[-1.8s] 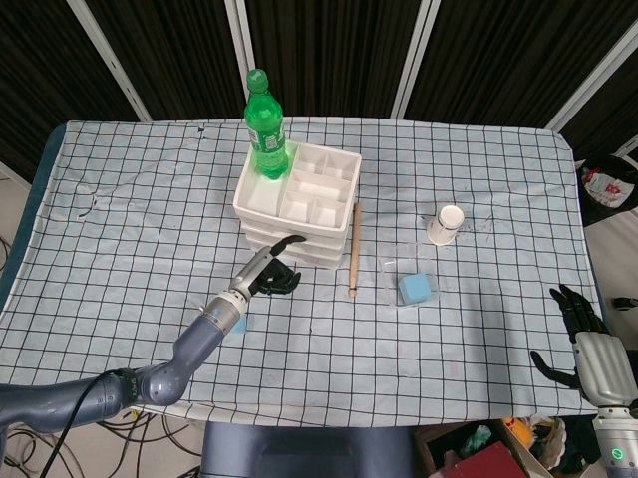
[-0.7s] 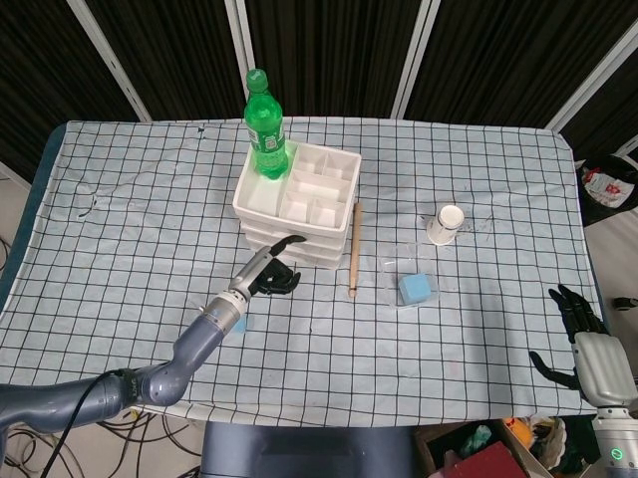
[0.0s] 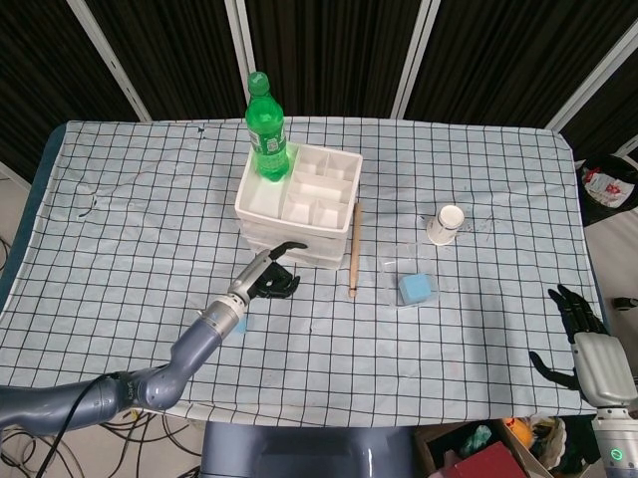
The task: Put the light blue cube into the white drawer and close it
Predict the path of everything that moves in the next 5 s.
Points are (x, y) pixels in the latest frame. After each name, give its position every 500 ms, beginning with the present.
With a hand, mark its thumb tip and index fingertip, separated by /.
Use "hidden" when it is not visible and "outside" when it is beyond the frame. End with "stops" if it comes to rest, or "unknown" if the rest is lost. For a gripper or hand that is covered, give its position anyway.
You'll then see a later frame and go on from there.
translucent plastic drawer: (294, 222) (293, 226) (292, 229) (292, 229) (292, 229) (292, 229) (289, 245) (289, 248) stops
left robot hand: (298, 277)/(306, 247) (285, 289)/(294, 254) (271, 298)/(281, 257) (254, 291)/(269, 248) (250, 270)/(265, 234) (254, 266)/(266, 244) (249, 279)/(263, 258) (239, 295)/(253, 257) (219, 311)/(232, 261) (177, 326)/(188, 285) (196, 331)/(206, 295)

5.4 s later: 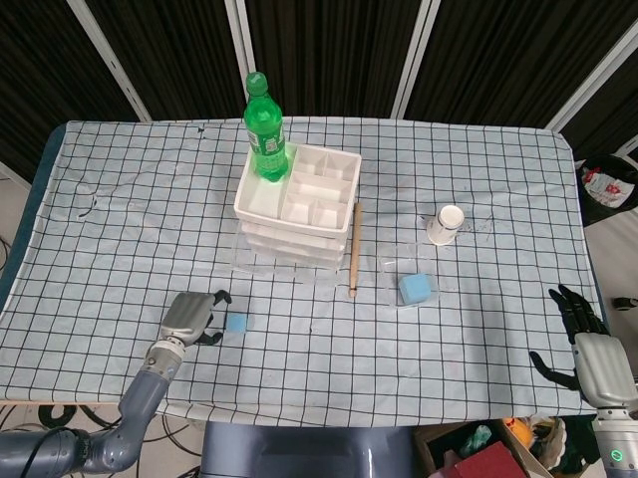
small light blue cube: (236, 323) (239, 319) (236, 314) (244, 294) (271, 253) (277, 252) (276, 258) (276, 258) (276, 258) (278, 250) (281, 239)
translucent plastic drawer: (288, 251) (288, 251) (288, 251) (288, 251) (288, 251) (288, 251) (288, 251) (288, 251) (288, 251) (289, 244) (292, 233)
left robot hand: (220, 335)/(230, 302) (233, 328)/(240, 307) (229, 323)/(238, 303) (236, 304)/(249, 283) (264, 263)/(273, 241) (272, 263)/(278, 237) (262, 289)/(266, 274) (262, 304)/(264, 298) (273, 306)/(275, 301) (283, 294)/(285, 289) (289, 283)/(290, 278)

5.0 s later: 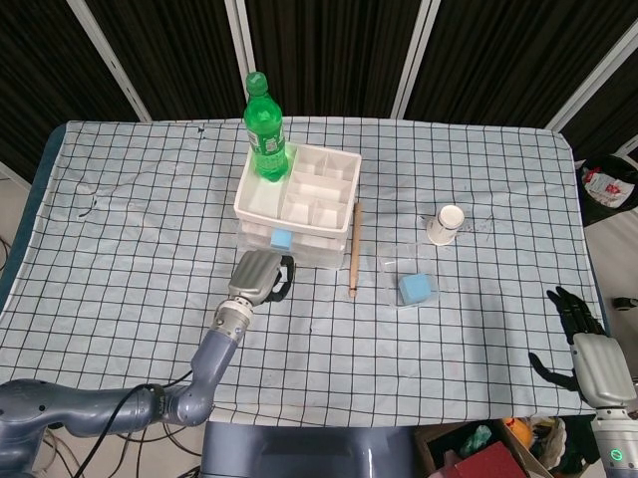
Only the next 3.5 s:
small light blue cube: (281, 239) (284, 230) (287, 221) (288, 226) hidden hidden hidden hidden
translucent plastic drawer: (292, 233) (294, 223) (297, 214) (297, 218) (298, 208) stops
left robot hand: (289, 283)/(290, 278) (296, 269)/(297, 264) (297, 262)/(299, 257) (298, 266)/(299, 261) (300, 259)/(301, 254) (293, 266)/(296, 259) (239, 293)/(245, 258) (175, 317)/(181, 245)

